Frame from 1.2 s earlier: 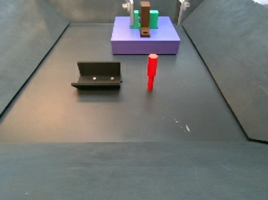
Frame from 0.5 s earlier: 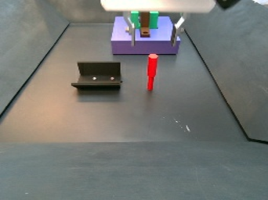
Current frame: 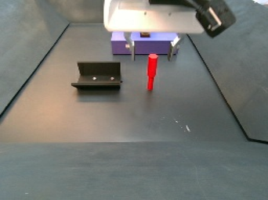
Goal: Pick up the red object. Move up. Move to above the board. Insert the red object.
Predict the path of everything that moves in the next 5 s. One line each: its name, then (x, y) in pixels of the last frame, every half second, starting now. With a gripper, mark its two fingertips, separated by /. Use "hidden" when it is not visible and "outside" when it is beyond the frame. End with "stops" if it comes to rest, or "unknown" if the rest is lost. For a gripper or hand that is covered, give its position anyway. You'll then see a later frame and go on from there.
red peg: (152, 71) (152, 71) (151, 70) (152, 71) (153, 70) (155, 59) (160, 26) (162, 3) hidden hidden hidden
gripper: (133, 58)/(167, 59) (133, 67)/(166, 68) (143, 66)/(157, 67) (144, 69)/(159, 69) (145, 66)/(160, 67) (145, 59)/(161, 60) (151, 11)/(171, 12) outside outside outside outside

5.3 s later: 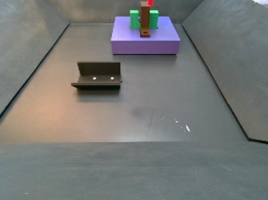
red peg: (152, 0) (152, 5) (146, 12) (147, 15) (147, 16) (148, 16) (147, 21) (147, 25) stops
gripper: outside outside/(158, 1) (139, 5)/(150, 6) (141, 9)/(152, 10) (141, 10)/(152, 11) (141, 10)/(152, 11) (141, 18)/(152, 19) (140, 21)/(151, 21) (141, 21)/(152, 21) (141, 20)/(152, 21) (138, 20)/(149, 21)

